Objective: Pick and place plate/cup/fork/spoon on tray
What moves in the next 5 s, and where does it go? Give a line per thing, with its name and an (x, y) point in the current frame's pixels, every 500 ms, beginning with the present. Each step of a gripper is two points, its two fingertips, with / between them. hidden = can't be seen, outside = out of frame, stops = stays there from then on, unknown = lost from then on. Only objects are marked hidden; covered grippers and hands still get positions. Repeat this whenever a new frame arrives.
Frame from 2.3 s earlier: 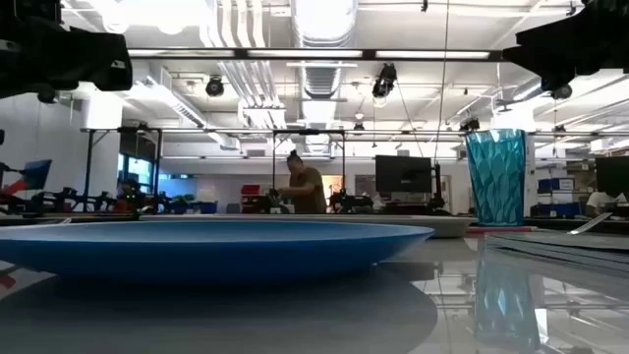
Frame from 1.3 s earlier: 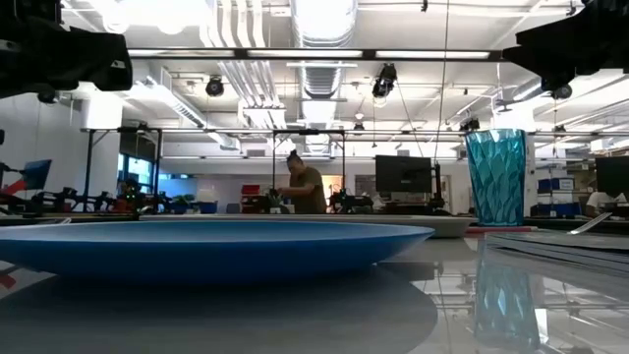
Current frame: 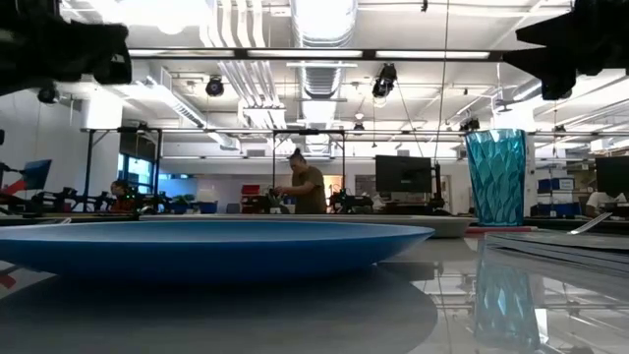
blue plate: (201, 251) (201, 251) (201, 251) (201, 251) (201, 251) (201, 251) (201, 251) (201, 251) (211, 241) (234, 212) (271, 154)
robot's left gripper: (126, 39)/(126, 39) outside outside outside (217, 112)/(217, 112) (155, 160)/(155, 160) (167, 196)/(177, 186) (184, 225)/(194, 218) (188, 222)/(189, 221) (232, 132)/(232, 132) (247, 90)/(247, 90)
robot's right gripper: (515, 46)/(505, 63) (514, 31)/(504, 50) (508, 36)/(502, 52) outside/(511, 6) outside stops

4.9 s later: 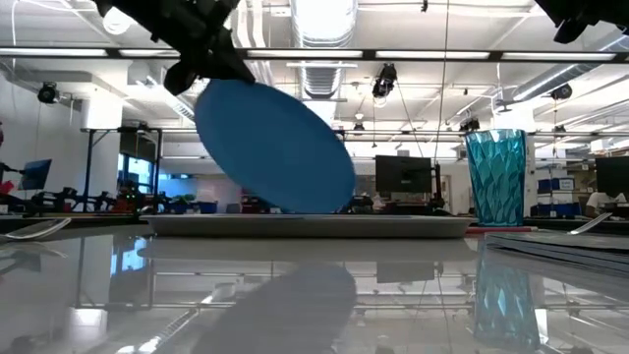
blue plate: (275, 148) (269, 182) (272, 218) stops
robot's left gripper: (249, 83)/(249, 83) (244, 134)/(244, 134) (245, 170)/(245, 170) (256, 223)/(256, 223) (235, 220)/(235, 220) (267, 165)/(267, 165) (286, 67)/(286, 67) (272, 51)/(272, 51) (257, 22)/(257, 22) (249, 23)/(249, 23) (249, 23)/(249, 23)
robot's right gripper: outside outside outside outside outside (506, 9)/(504, 24) (478, 28)/(483, 43) (473, 56)/(483, 65) (448, 56)/(458, 69) (480, 92)/(494, 96) (479, 107)/(481, 108)

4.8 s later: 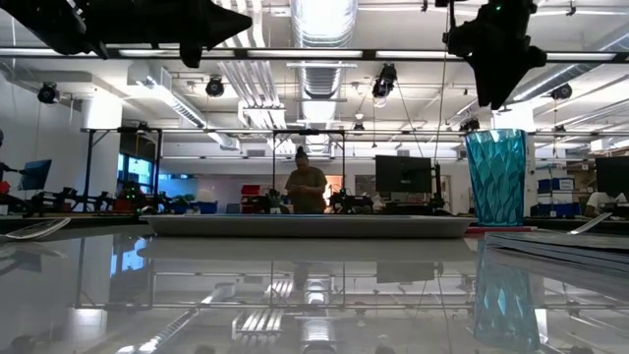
translucent teal cup: (496, 177) (496, 177) (496, 177) (496, 177) (474, 152) (420, 150) (405, 164) (391, 177) (385, 182) stops
robot's right gripper: (481, 106)/(491, 108) (480, 115)/(485, 116) (470, 133)/(481, 134) (480, 147)/(482, 147) (455, 118)/(455, 118) (405, 120)/(405, 120) (379, 149)/(379, 149) (373, 157)/(374, 156) (374, 146)/(379, 146) (389, 105)/(393, 108) (427, 104)/(429, 108)

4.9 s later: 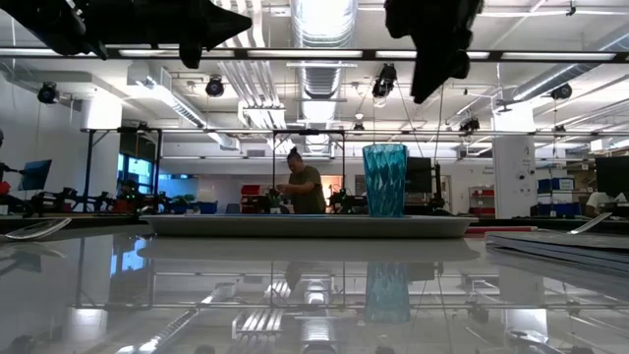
robot's left gripper: (249, 24)/(249, 24) (248, 33)/(248, 33) (247, 38)/(247, 38) (243, 0)/(243, 0) outside outside outside outside (366, 34)/(366, 34) (389, 42)/(389, 42) (463, 77)/(463, 77)
robot's right gripper: (413, 98)/(415, 102) (500, 119)/(501, 122) outside outside outside outside outside outside (619, 163)/(613, 164) (602, 215)/(598, 215) (625, 222)/(620, 221)

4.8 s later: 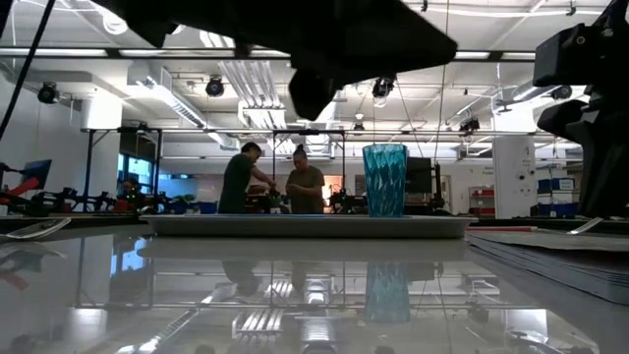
magazine with illustrated cover: (574, 259) (574, 259) (574, 259) (574, 259) (544, 257) (521, 257) (521, 257) (521, 257) (521, 257) (509, 260) (495, 263)
robot's left gripper: (443, 53)/(443, 53) (504, 111)/(504, 111) (491, 171)/(491, 171) (480, 121)/(480, 121) (459, 12)/(459, 12) (411, 99)/(411, 99) (396, 179)/(396, 179) (375, 207)/(375, 207) (390, 188)/(390, 188) (407, 228)/(407, 228) (402, 235)/(402, 235)
robot's right gripper: (606, 217)/(602, 216) outside/(627, 208) outside outside outside (583, 132)/(578, 135) (540, 145)/(539, 147) (541, 201)/(542, 208) (530, 205)/(534, 226) (528, 218)/(529, 238) (532, 232)/(532, 257)

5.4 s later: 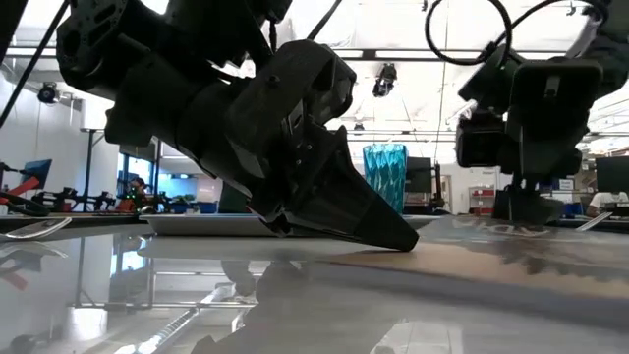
magazine with illustrated cover: (484, 266) (477, 275) (477, 275) (477, 275) (477, 275) (477, 275) (477, 275) (477, 275) (477, 275) (487, 276) (531, 277)
robot's left gripper: (402, 234)/(402, 234) (400, 229)/(400, 229) (368, 125)/(368, 125) (362, 131)/(362, 131) (368, 123)/(368, 123) (362, 189)/(362, 189) (362, 192)/(362, 192) (356, 171)/(356, 171) (330, 64)/(330, 64) (287, 22)/(287, 22) (245, 94)/(245, 94)
robot's right gripper: (526, 191)/(515, 237) (486, 172)/(478, 204) (487, 134)/(475, 164) (626, 185)/(589, 204) (609, 187)/(607, 187) outside/(619, 198) outside/(559, 231) outside/(541, 175) (392, 176)/(385, 176) (310, 252)/(310, 251) (467, 275)/(466, 275)

